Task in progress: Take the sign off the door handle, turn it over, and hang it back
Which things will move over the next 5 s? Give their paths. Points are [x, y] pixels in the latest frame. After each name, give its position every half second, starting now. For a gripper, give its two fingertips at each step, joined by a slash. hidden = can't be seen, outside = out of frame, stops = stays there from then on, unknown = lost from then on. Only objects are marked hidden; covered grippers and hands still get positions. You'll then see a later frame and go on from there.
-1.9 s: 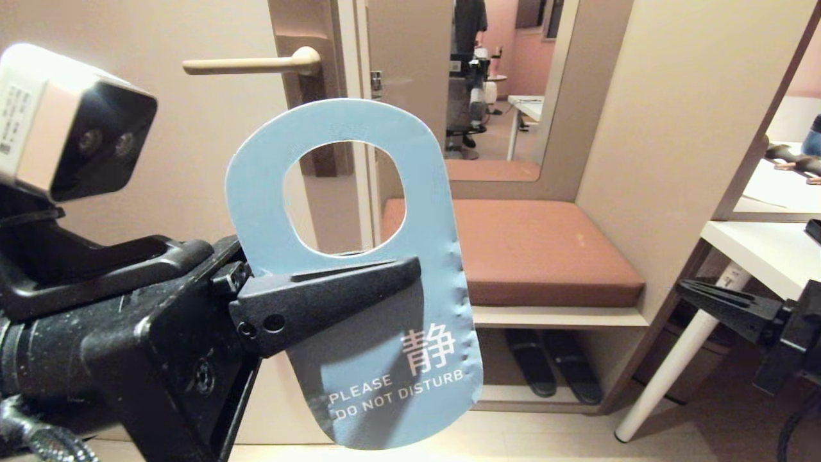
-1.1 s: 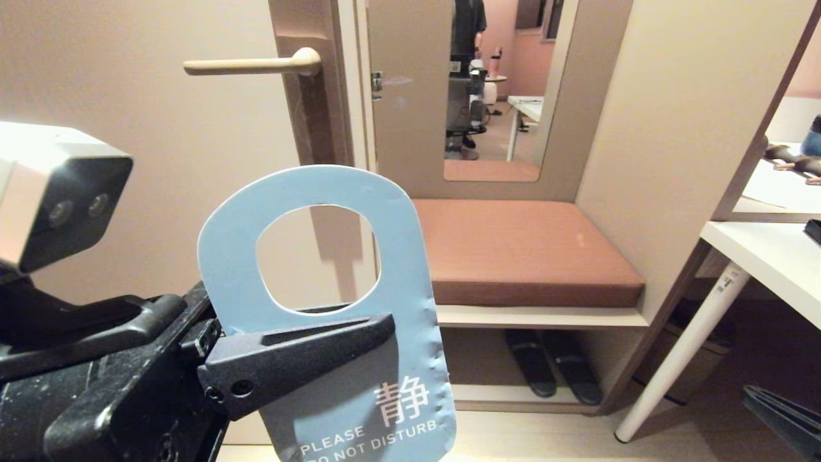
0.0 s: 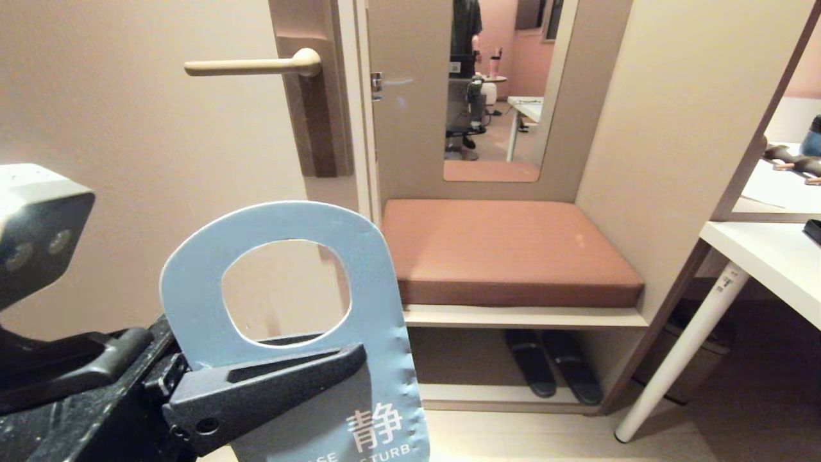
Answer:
blue and white door hanger sign: [298, 363] [245, 310] [194, 258] [156, 233] [126, 210] [127, 179] [144, 154] [156, 139] [164, 130] [166, 118] [172, 113]
robot's left gripper: [361, 348]/[362, 352] [292, 278]/[293, 280] [256, 247]/[257, 249] [203, 220]/[205, 221] [156, 199]/[158, 199] [161, 168]/[164, 168] [163, 146]/[165, 146] [176, 136]/[178, 136] [183, 123]/[185, 123] [179, 113]/[181, 113] [186, 110]/[188, 110]

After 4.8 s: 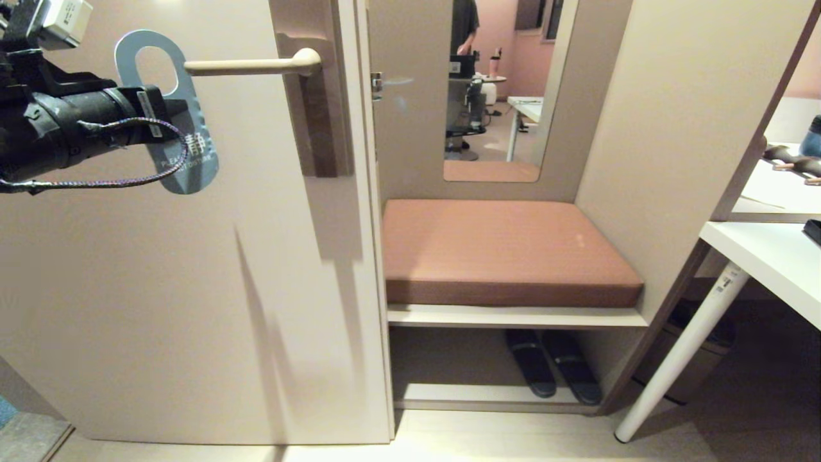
blue and white door hanger sign: [168, 113] [178, 114] [191, 114] [207, 115] [222, 113] [234, 109] [247, 108] [261, 108] [268, 110] [274, 112] [280, 114]
robot's left gripper: [183, 109]/[185, 109] [192, 114]/[194, 114] [202, 110]/[204, 110] [223, 113]/[225, 113] [243, 113]/[245, 113] [250, 108]/[252, 108] [265, 103]/[267, 104] [274, 104]/[276, 104] [282, 107]/[284, 107] [284, 109]/[286, 110] [292, 111]/[294, 111]

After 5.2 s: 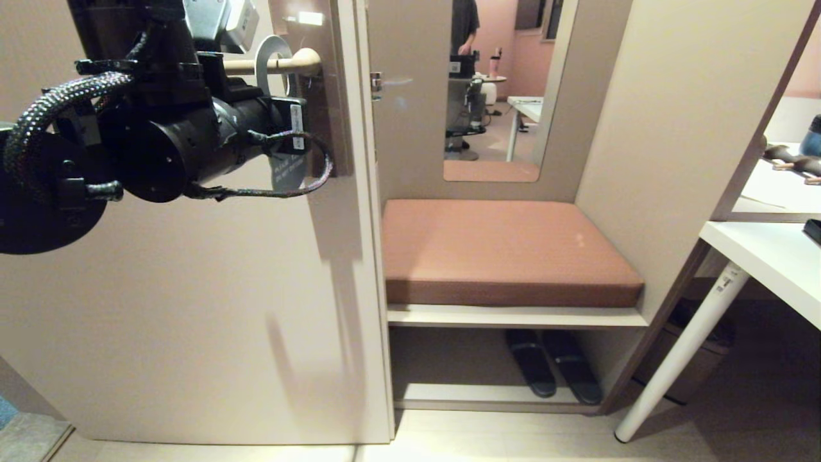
blue and white door hanger sign: [281, 116] [286, 118] [289, 119] [297, 122] stops
robot's left gripper: [290, 112]/[292, 113] [294, 116]/[297, 116] [298, 116]/[300, 116] [286, 112]/[313, 115] [266, 113]/[329, 121] [233, 130]/[315, 141] [184, 143]/[276, 156] [194, 163]/[208, 165] [229, 151]/[231, 151] [273, 119]/[275, 119] [294, 125]/[295, 125]

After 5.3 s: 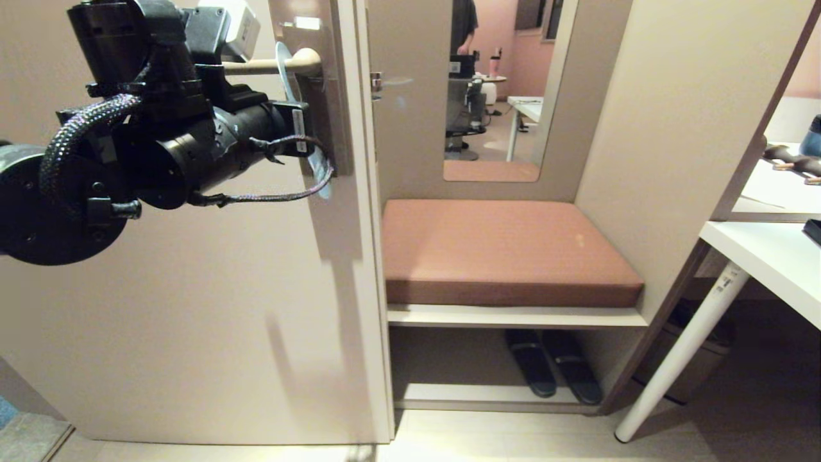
blue and white door hanger sign: [304, 121] [316, 114] [332, 107] [323, 112] [316, 116] stops
robot's left gripper: [298, 113]/[300, 113] [303, 108]/[304, 108] [319, 106]/[321, 106] [335, 120]/[336, 121] [324, 126]/[325, 126] [313, 114]/[314, 115] [313, 113]/[314, 113] [293, 126]/[294, 126] [224, 131]/[226, 131] [149, 165]/[151, 165] [63, 284]/[65, 284]

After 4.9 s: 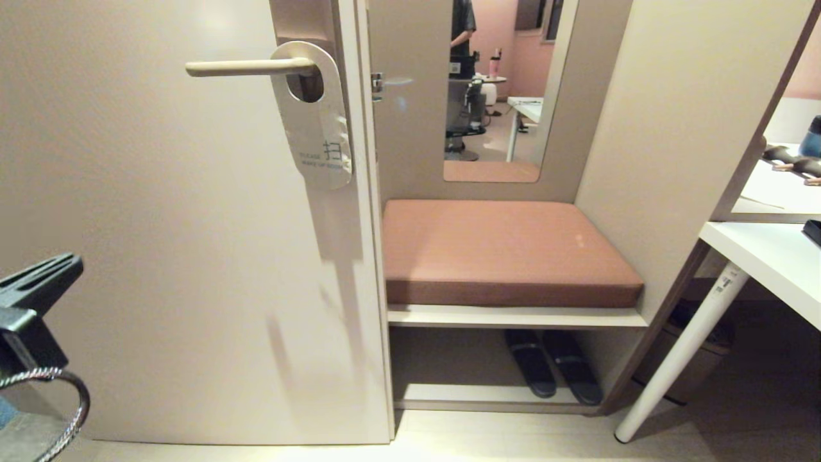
blue and white door hanger sign: [313, 116] [311, 118] [309, 119] [311, 118] [311, 117] [309, 119] [311, 118] [310, 117] [321, 118] [369, 119] [418, 119]
robot's left gripper: [72, 263]/[75, 263] [29, 397]/[31, 397] outside outside stops

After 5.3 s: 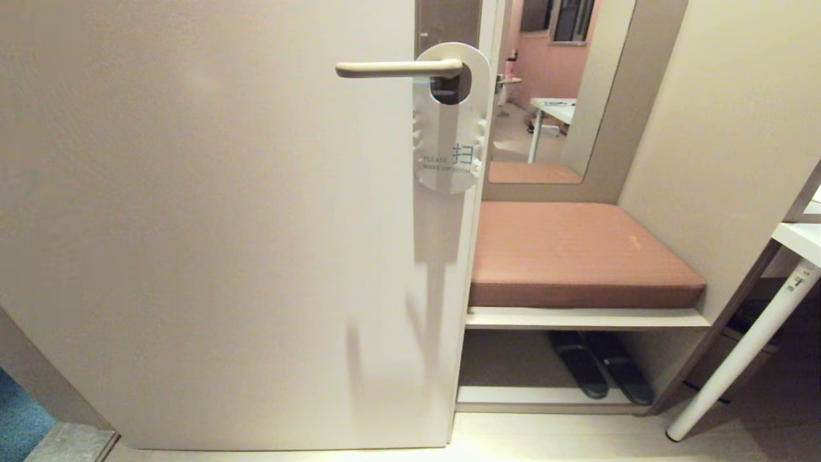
robot's right gripper: outside outside outside outside outside outside [819, 139]/[820, 138] [665, 132]/[665, 131] [591, 134]/[590, 133] [537, 146]/[537, 145] [527, 164]/[526, 149]

